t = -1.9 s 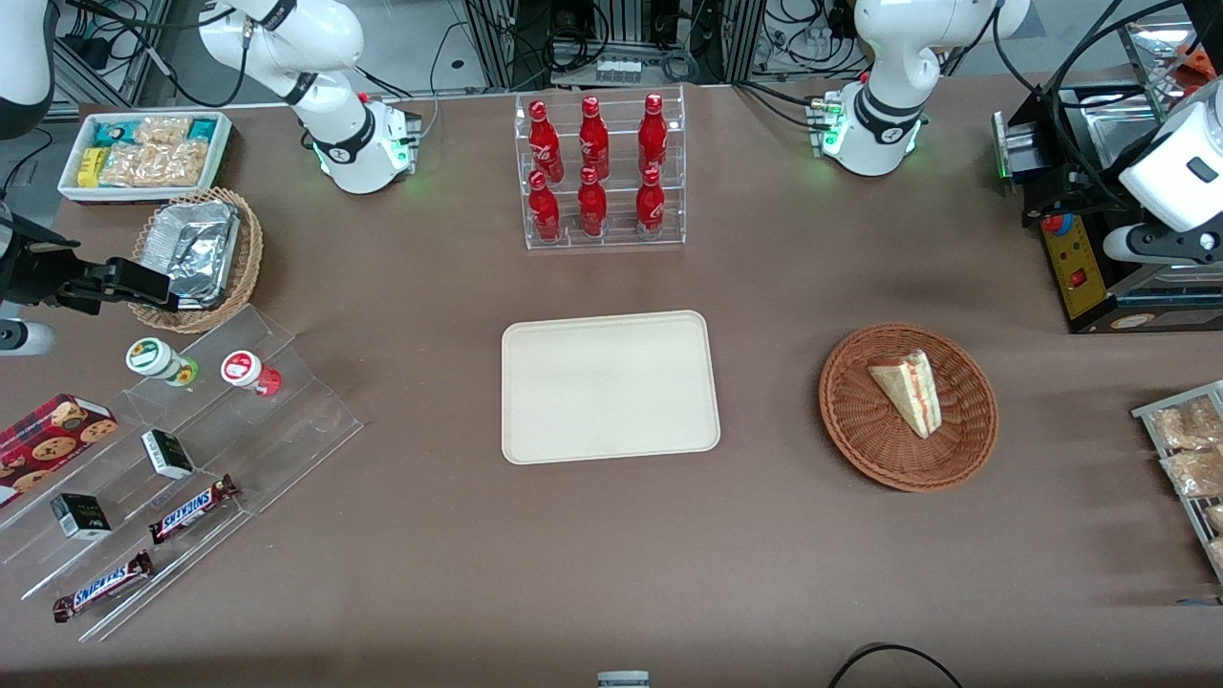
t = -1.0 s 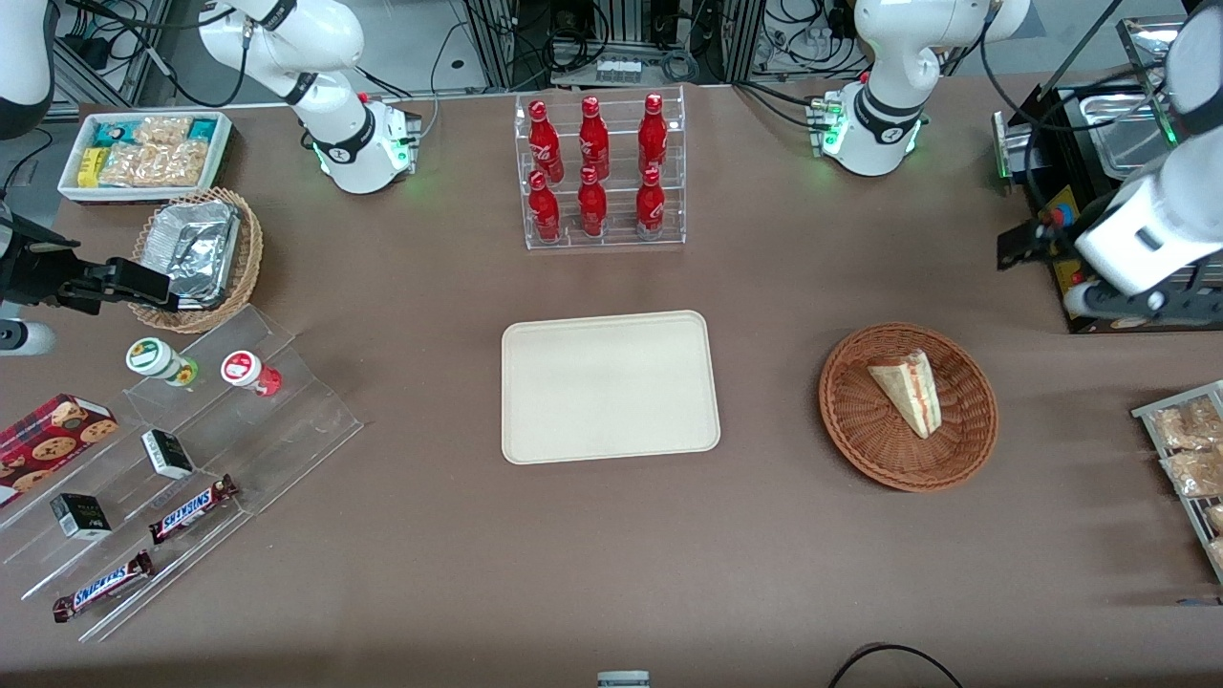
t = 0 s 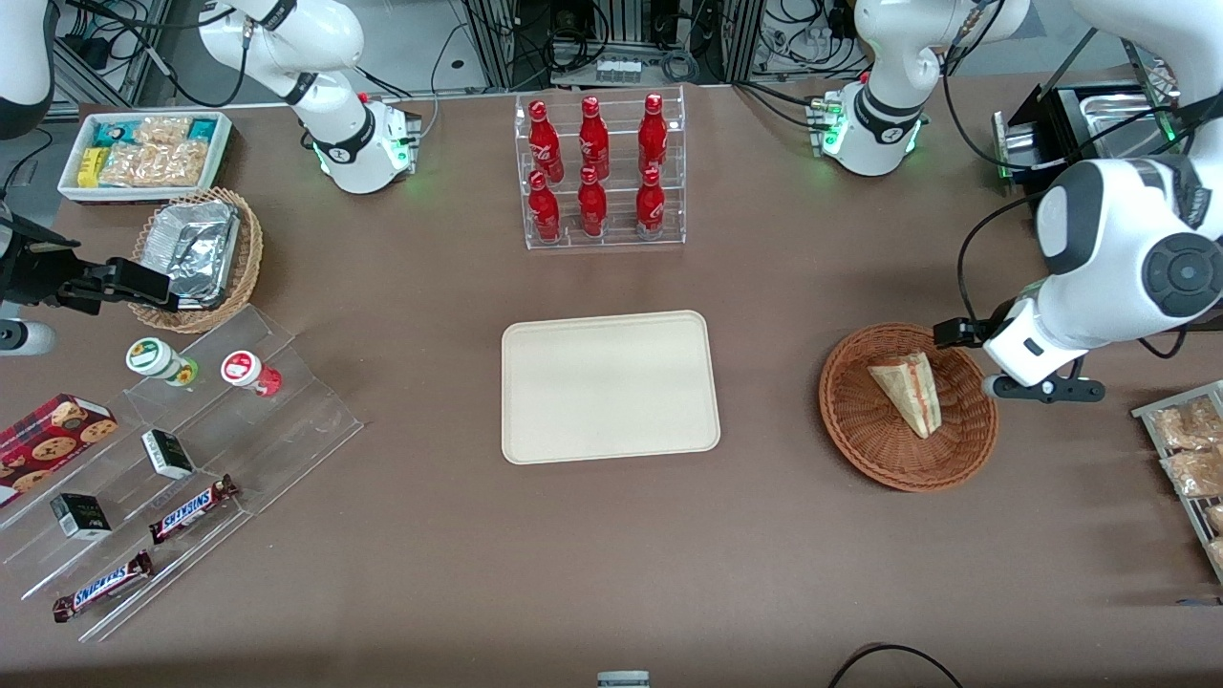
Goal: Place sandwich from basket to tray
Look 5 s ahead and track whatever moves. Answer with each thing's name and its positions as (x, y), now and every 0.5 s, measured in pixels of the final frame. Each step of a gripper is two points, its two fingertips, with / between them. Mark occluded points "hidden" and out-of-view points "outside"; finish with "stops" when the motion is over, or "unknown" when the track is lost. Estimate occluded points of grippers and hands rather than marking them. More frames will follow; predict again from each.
wedge sandwich: (910, 390) (910, 390) (910, 390) (910, 390) (910, 390) (910, 390) (911, 388) (916, 384) (894, 383) (826, 392) (736, 398)
gripper: (942, 342)/(1003, 345) (928, 357)/(983, 344) (916, 367)/(961, 339) (908, 378)/(952, 351) (892, 383)/(936, 357) (891, 380)/(935, 355) (885, 384)/(926, 361) (898, 370)/(914, 362) (899, 358)/(910, 354) (826, 360)/(836, 358) (737, 366)/(746, 366)

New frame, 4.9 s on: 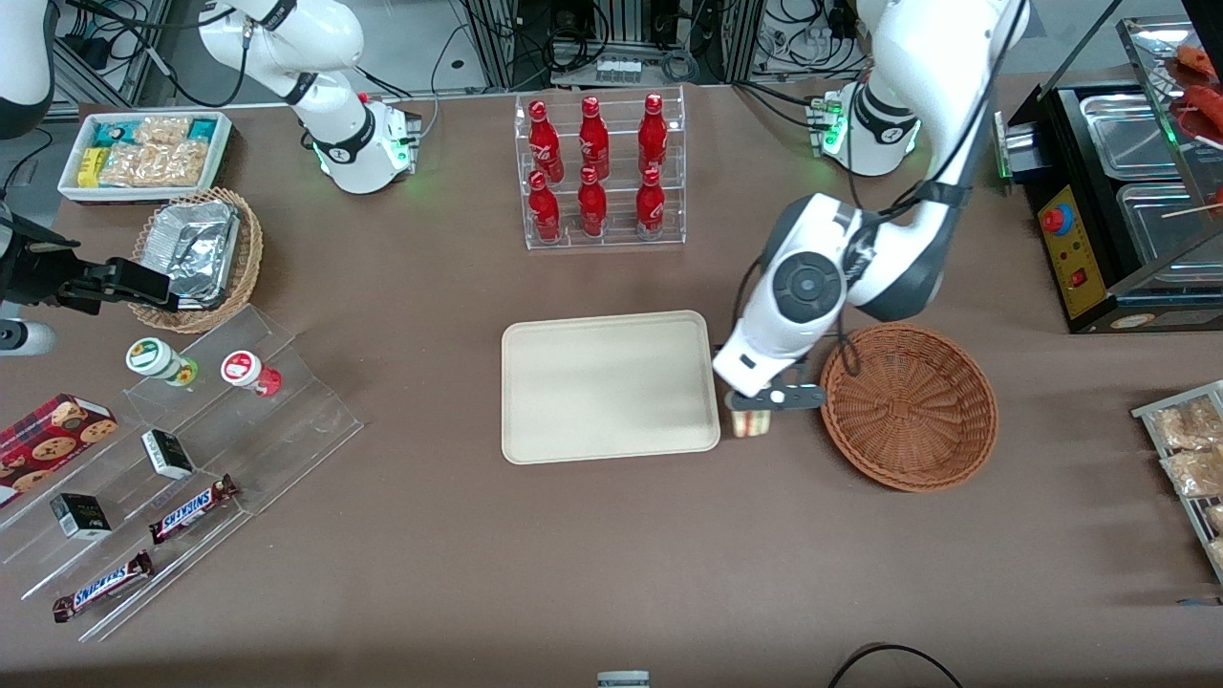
wedge sandwich: (749, 398) (670, 399) (655, 397) (641, 394) stops
gripper: (750, 367)/(759, 367) (669, 371)/(677, 370) (630, 368)/(638, 367) (623, 365)/(630, 365) (623, 368)/(631, 367) (626, 372)/(634, 371) (610, 376)/(646, 370) (594, 381)/(647, 373) (615, 382)/(674, 372) (724, 391)/(789, 384) (834, 377)/(900, 375)

